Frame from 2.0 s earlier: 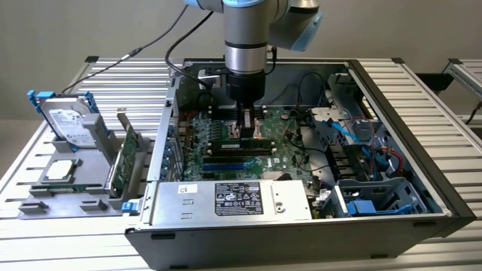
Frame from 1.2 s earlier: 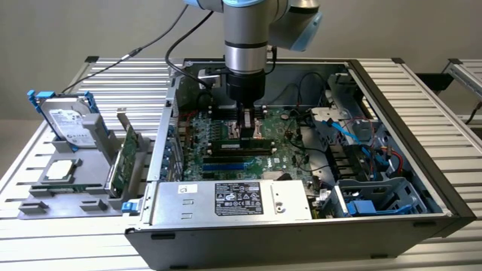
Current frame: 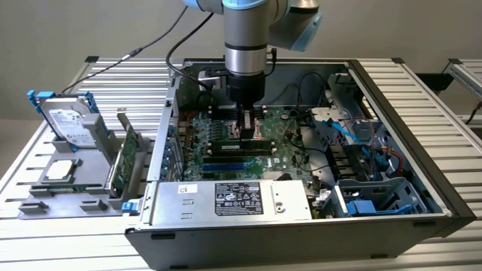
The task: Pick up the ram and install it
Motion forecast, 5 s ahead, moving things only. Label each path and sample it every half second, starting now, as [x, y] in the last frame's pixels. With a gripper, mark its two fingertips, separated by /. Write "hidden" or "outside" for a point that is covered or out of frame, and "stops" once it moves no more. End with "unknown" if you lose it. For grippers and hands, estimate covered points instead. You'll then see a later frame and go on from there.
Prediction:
gripper: [244, 146]/[244, 147] [244, 147]/[244, 148] [244, 147]/[244, 148] [244, 147]/[244, 148] [244, 145]/[244, 150] [243, 143]/[245, 153] [243, 138]/[245, 152] [242, 134]/[244, 150] stops

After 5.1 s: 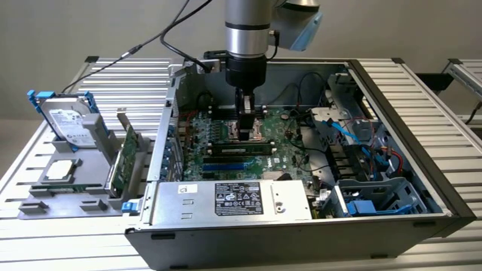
gripper: [242, 133]/[243, 140] [242, 135]/[243, 138] [243, 136]/[243, 136] [243, 136]/[243, 136] [243, 136]/[243, 136] [242, 136]/[242, 136] [242, 135]/[242, 135] [242, 137]/[242, 138] [242, 140]/[242, 140] stops

